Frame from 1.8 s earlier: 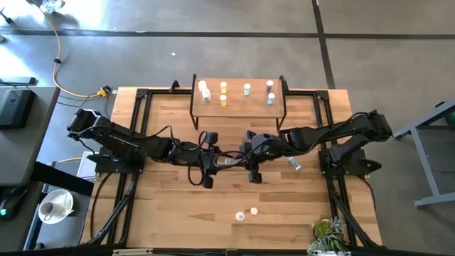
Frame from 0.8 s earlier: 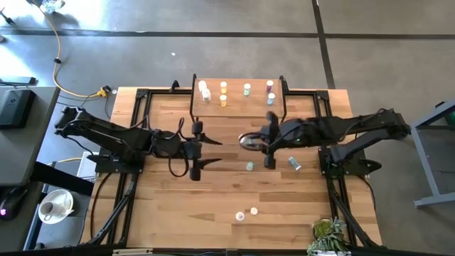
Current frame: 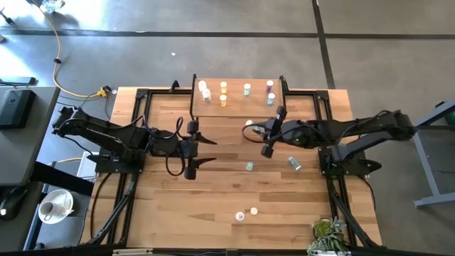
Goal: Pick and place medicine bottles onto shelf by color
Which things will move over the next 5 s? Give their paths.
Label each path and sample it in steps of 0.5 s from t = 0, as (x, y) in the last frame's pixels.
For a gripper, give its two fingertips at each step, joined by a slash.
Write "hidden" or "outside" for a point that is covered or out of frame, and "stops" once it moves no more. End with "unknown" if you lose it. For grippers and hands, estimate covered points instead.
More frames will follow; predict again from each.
green bottle with white cap: (253, 127) (253, 124) (252, 122) (247, 131) (246, 137) (245, 141) (245, 142) (244, 142) stops
robot's left gripper: (217, 145)/(216, 158) (217, 145)/(216, 158) (217, 145)/(216, 158) (221, 143)/(221, 154) (226, 145)/(225, 156) (239, 146)/(238, 157) (243, 141)/(243, 151) stops
robot's right gripper: (253, 130)/(255, 125) (251, 126)/(253, 122) (249, 124)/(251, 121) (246, 134)/(247, 130) (245, 146)/(245, 141) (245, 146)/(245, 141) (245, 147)/(245, 143) (242, 147)/(242, 142) stops

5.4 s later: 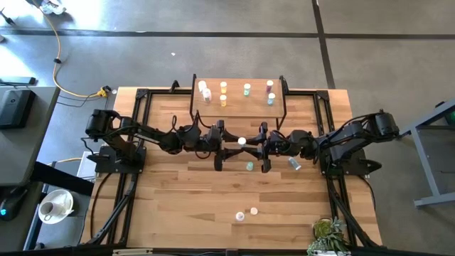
robot's right gripper: (241, 148)/(241, 144) (241, 149)/(241, 144) (241, 148)/(241, 144) (241, 149)/(241, 141) (245, 145)/(246, 136) (255, 137)/(256, 127) (244, 136)/(246, 125) (238, 145)/(239, 135) (239, 148)/(240, 138) (239, 146)/(240, 138) (240, 144)/(240, 139)

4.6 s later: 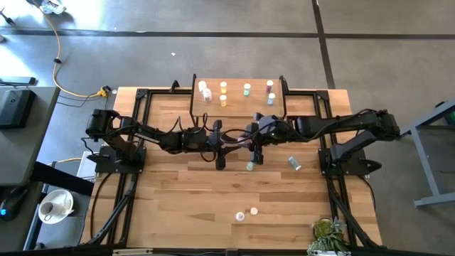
green bottle with white cap: (241, 142) (241, 142) (242, 142) (247, 129) (248, 112) (250, 95) (249, 97) stops
robot's left gripper: (240, 142)/(241, 146) (240, 142)/(241, 146) (240, 138)/(241, 147) (233, 134)/(234, 145) (225, 128)/(226, 139) (219, 124)/(220, 136) (219, 124)/(220, 136) (219, 124)/(220, 136) (218, 125)/(220, 137) stops
robot's right gripper: (239, 145)/(240, 139) (240, 144)/(240, 139) (240, 145)/(241, 139) (242, 131)/(244, 126) (248, 92)/(251, 88) (246, 94)/(249, 91) (244, 100)/(247, 97) (244, 100)/(248, 96) (243, 100)/(249, 94) (253, 104)/(258, 97) (265, 131)/(269, 123)

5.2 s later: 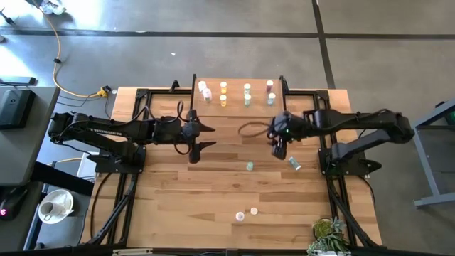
yellow bottle with white cap: (254, 211) (254, 211) (254, 211) (254, 211) (254, 211) (254, 211) (254, 211) (254, 211) (254, 211) (252, 207) (249, 195)
robot's left gripper: (215, 131)/(216, 142) (211, 137)/(212, 148) (208, 146)/(210, 156) (207, 159)/(208, 169) (209, 166)/(209, 176) (211, 166)/(211, 176) stops
robot's right gripper: (268, 143)/(270, 134) (268, 163)/(269, 154) (265, 174)/(266, 165) (262, 187)/(260, 177) (264, 207)/(262, 197) (262, 214)/(260, 204) (257, 217)/(255, 207) (255, 217)/(253, 209) (254, 216)/(252, 209) (253, 214)/(252, 209) (250, 209)/(249, 205)

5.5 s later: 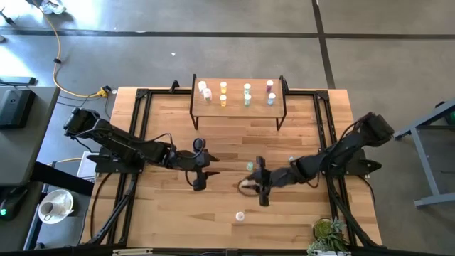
yellow bottle with white cap: (245, 183) (241, 160) (238, 156) (235, 159) (234, 159) (234, 160) (234, 160) (234, 159) (233, 155) (230, 138) (225, 122)
robot's left gripper: (219, 162)/(219, 172) (223, 155)/(223, 166) (224, 152)/(225, 163) (232, 155)/(233, 166) (235, 154)/(235, 165) (235, 154)/(235, 163) (235, 157)/(235, 163) (235, 157)/(235, 163) (235, 152)/(235, 158) (231, 135)/(232, 141) (226, 120)/(229, 125)
robot's right gripper: (242, 186)/(242, 182) (237, 159)/(238, 155) (236, 160)/(237, 156) (234, 164)/(234, 160) (232, 165)/(233, 161) (232, 165)/(233, 161) (232, 165)/(232, 161) (232, 164)/(232, 159) (234, 163)/(235, 153) (242, 166)/(243, 156) (243, 172)/(244, 162)

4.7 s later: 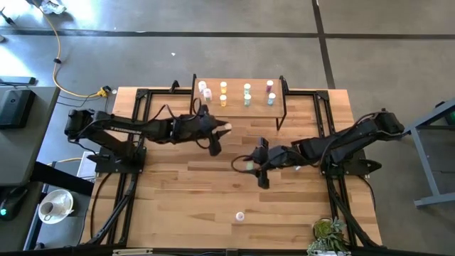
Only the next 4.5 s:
yellow bottle with white cap: (227, 128) (223, 118) (222, 113) (222, 111) (223, 109) stops
robot's left gripper: (228, 125)/(230, 130) (223, 114)/(226, 119) (222, 105)/(225, 110) (221, 103)/(224, 107) (223, 105)/(226, 110) (223, 103)/(226, 107) (223, 103)/(226, 107) (221, 101)/(226, 107) (221, 100)/(226, 107) (221, 97)/(227, 104)

